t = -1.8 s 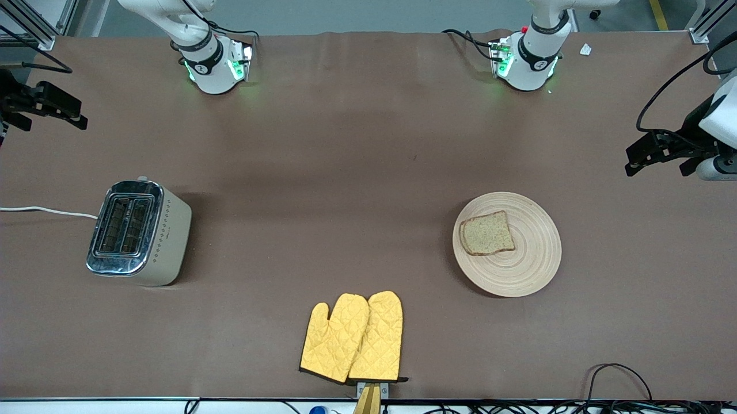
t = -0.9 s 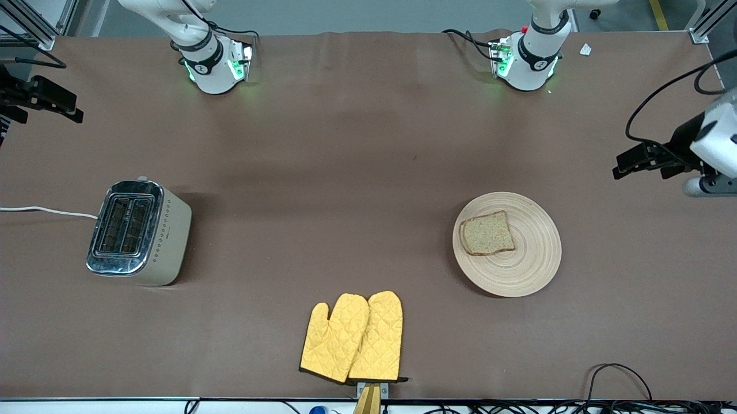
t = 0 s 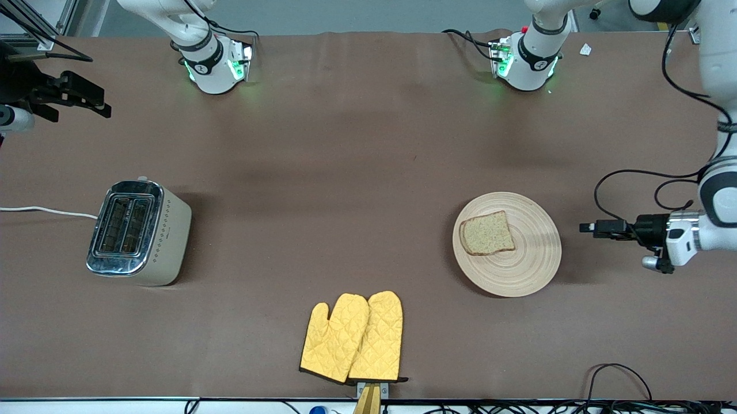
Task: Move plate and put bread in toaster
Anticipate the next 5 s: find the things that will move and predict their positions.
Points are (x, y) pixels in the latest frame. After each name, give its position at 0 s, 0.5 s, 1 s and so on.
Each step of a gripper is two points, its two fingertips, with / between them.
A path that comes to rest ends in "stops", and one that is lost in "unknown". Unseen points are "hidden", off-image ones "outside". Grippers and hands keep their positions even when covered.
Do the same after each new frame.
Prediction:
round wooden plate: (507, 244) (507, 244) (506, 244) (505, 244) (491, 244) (427, 252) (363, 252) (331, 241) (308, 234) stops
slice of bread: (487, 233) (487, 233) (486, 233) (485, 232) (471, 231) (409, 239) (345, 241) (314, 231) (292, 224) stops
robot's left gripper: (581, 232)/(594, 237) (558, 237)/(568, 244) (547, 240)/(554, 247) (539, 242)/(542, 245) (528, 248)/(529, 249) (466, 254)/(466, 255) (398, 252)/(400, 253) (353, 234)/(355, 234) (343, 231)/(344, 231) (341, 234)/(346, 236) (386, 261)/(406, 266)
robot's right gripper: (62, 118)/(109, 113) (47, 118)/(97, 117) (28, 137)/(81, 139) (8, 158)/(60, 161) (11, 159)/(63, 161) (11, 159)/(63, 160) (8, 160)/(60, 159) (9, 161)/(60, 159) (9, 161)/(60, 159) (14, 158)/(65, 156) (74, 171)/(116, 169)

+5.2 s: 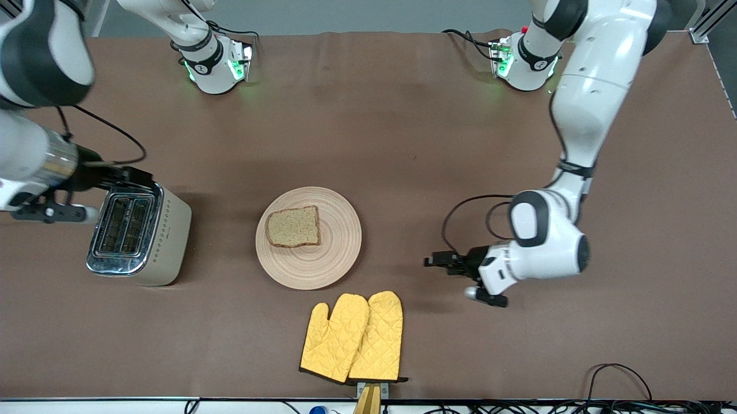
robot's left gripper: (424, 265)/(445, 273) (524, 256)/(552, 269) (577, 212)/(617, 225) (625, 183)/(676, 191) (632, 181)/(686, 189) (628, 181)/(679, 182) (628, 179)/(679, 180) (616, 176)/(667, 179) stops
robot's right gripper: (113, 186)/(153, 187) (194, 201)/(228, 209) (247, 223)/(277, 231) (254, 226)/(281, 233) (258, 223)/(279, 228) (264, 222)/(281, 226) (266, 221)/(282, 225) (271, 222)/(279, 224) (272, 222)/(279, 224) (275, 223)/(275, 223) (271, 220)/(272, 220)

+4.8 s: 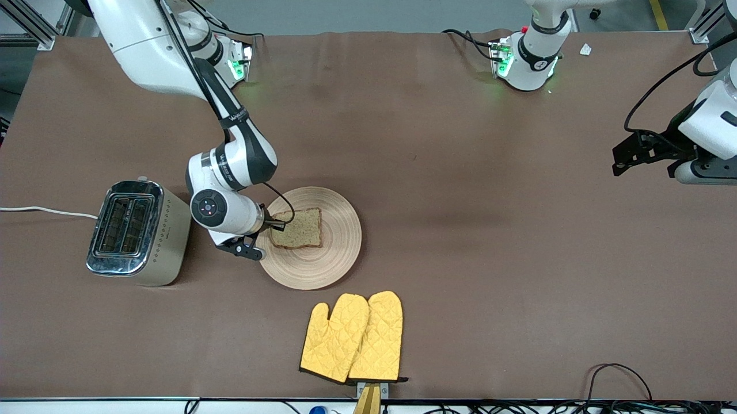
slice of bread: (296, 228) (256, 223) (216, 218) (148, 212) (84, 227) (98, 229) (105, 230) (109, 229) (111, 230) (111, 223) (112, 220)
robot's right gripper: (274, 223)/(275, 223) (252, 214)/(253, 214) (200, 205)/(201, 205) (136, 202)/(137, 202) (59, 202)/(61, 203) (82, 208)/(83, 208) (92, 209)/(93, 210) (97, 208)/(98, 209) (100, 207)/(101, 207) (100, 201)/(101, 202) (101, 199)/(102, 200)

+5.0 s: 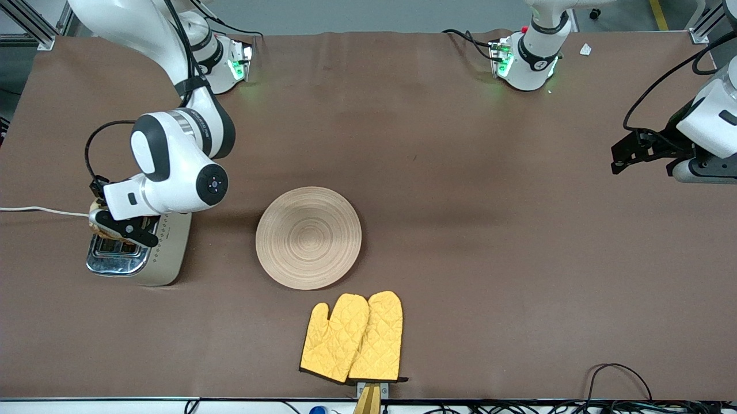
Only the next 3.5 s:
slice of bread: (112, 220) (114, 226) (126, 229) (134, 229) stops
robot's right gripper: (101, 200)/(102, 200) (104, 207)/(105, 207) (122, 214)/(123, 214) (125, 217)/(138, 223) (121, 216)/(160, 232) (101, 201)/(146, 217) (78, 153)/(127, 165) (5, 139)/(57, 142)

